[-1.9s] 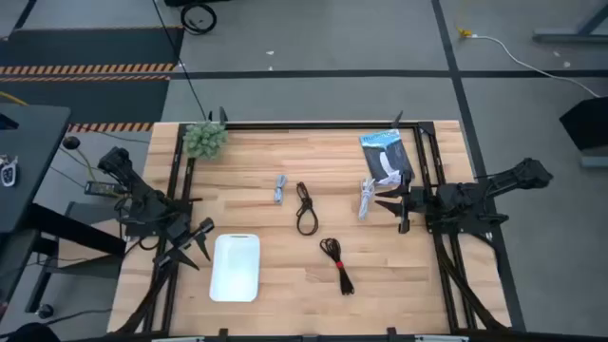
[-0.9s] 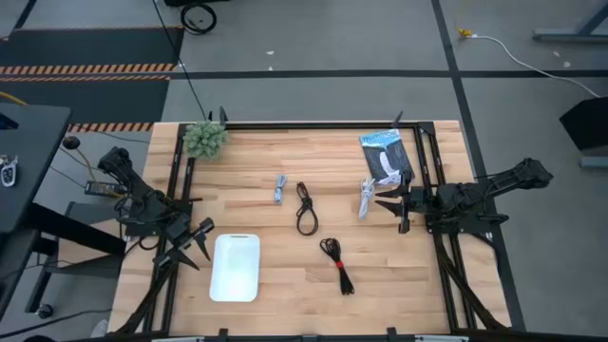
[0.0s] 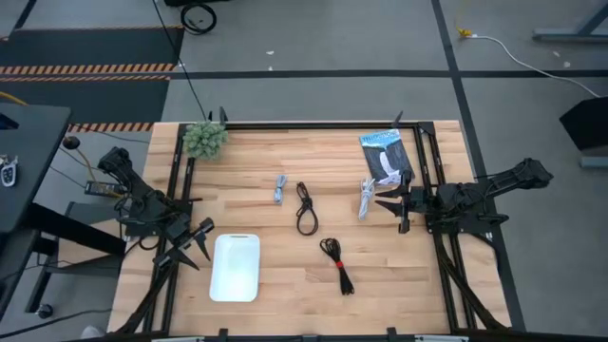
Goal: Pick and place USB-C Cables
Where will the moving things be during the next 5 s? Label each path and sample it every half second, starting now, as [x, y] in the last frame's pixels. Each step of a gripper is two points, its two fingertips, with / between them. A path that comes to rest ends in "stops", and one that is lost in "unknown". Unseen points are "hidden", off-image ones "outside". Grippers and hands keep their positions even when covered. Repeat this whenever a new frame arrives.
small grey coiled cable: [279, 188] [279, 188] [279, 188] [279, 188] [279, 188] [279, 188] hidden hidden [291, 199] [265, 251] [240, 268]
left gripper: [211, 261]/[199, 270] [217, 228]/[208, 239] [234, 198]/[234, 209] [248, 194]/[251, 202] [265, 183]/[270, 190] [275, 184]/[283, 191] [276, 187]/[286, 193] [280, 190]/[284, 193] [286, 196]/[290, 200] [261, 250]/[266, 253] [236, 269]/[243, 272]

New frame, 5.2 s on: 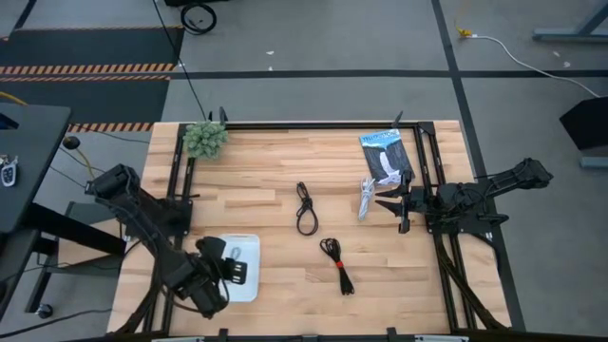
black looped cable: [306, 210] [306, 210] [306, 210] [306, 210] [305, 210] [298, 213] [278, 238] [232, 294] hidden [229, 275] [231, 272]
left gripper: [228, 264]/[237, 267] [242, 252]/[253, 256] [285, 225]/[296, 231] [300, 206]/[311, 212] [299, 203]/[309, 207] [298, 207]/[302, 208] [278, 230]/[282, 232] [232, 284]/[237, 287] [227, 274]/[231, 277] [229, 267]/[234, 270] [229, 265]/[234, 268]

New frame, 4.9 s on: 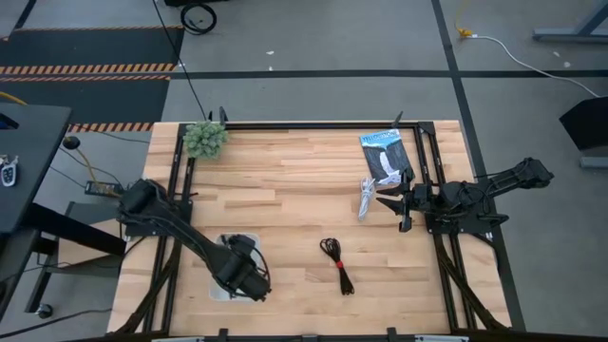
black cable with red tie: [338, 265] [338, 265] [338, 265] [338, 265] [338, 265] [338, 265] [338, 265] [339, 266] [329, 271] [304, 282] [279, 294]
left gripper: [229, 265]/[234, 268] [228, 265]/[233, 268] [227, 264]/[234, 268] [236, 262]/[244, 268] [247, 260]/[257, 268] [322, 256]/[316, 267] [341, 259]/[334, 267] [340, 262]/[335, 266] [330, 268]/[325, 271] [305, 280]/[301, 282] [280, 291]/[276, 293]

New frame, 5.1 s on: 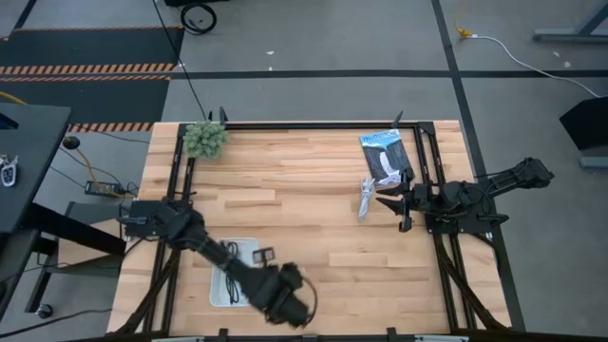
black cable with red tie: [274, 296] [256, 287] [238, 277] [223, 270] stops
white bundled cable: [366, 198] [366, 198] [366, 198] [366, 198] [366, 198] [366, 198] [366, 198] [366, 198] [365, 198] [365, 194] [348, 189]
left gripper: [275, 294]/[271, 295] [258, 285]/[253, 287] [240, 277]/[235, 278] [233, 267]/[227, 268] [268, 246]/[262, 249] [303, 225]/[296, 231] [337, 207]/[330, 215] [362, 203]/[355, 212] [367, 202]/[359, 211] [363, 200]/[358, 204] [344, 195]/[340, 199]

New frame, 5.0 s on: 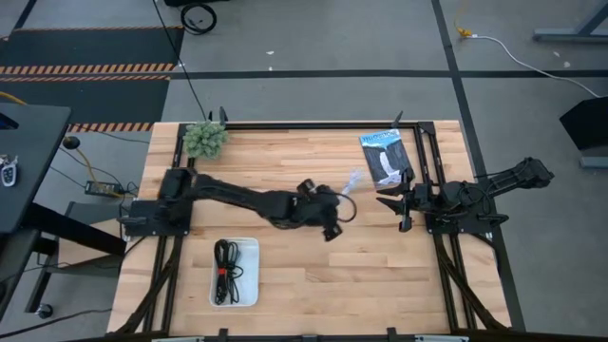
white bundled cable: [348, 189] [296, 244] [247, 265] [241, 265] [246, 272] hidden [248, 276] stops
left gripper: [344, 195]/[340, 199] [292, 250]/[288, 254] [245, 272]/[241, 274] [242, 272]/[236, 274] [249, 276]/[238, 278] [253, 270]/[242, 272] [278, 242]/[269, 240] [295, 199]/[286, 196] [303, 222]/[294, 219] [284, 241]/[274, 242] [264, 261]/[253, 264]

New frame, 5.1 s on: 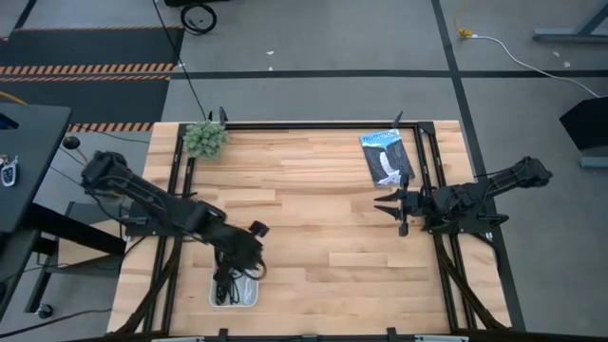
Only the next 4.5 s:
left gripper: [260, 265]/[249, 269] [244, 253]/[239, 256] [235, 224]/[232, 227] [238, 208]/[238, 211] [238, 212]/[238, 214] [234, 221]/[233, 223] [237, 227]/[237, 229] [237, 228]/[237, 231] [236, 230]/[235, 232] [232, 228]/[231, 230]

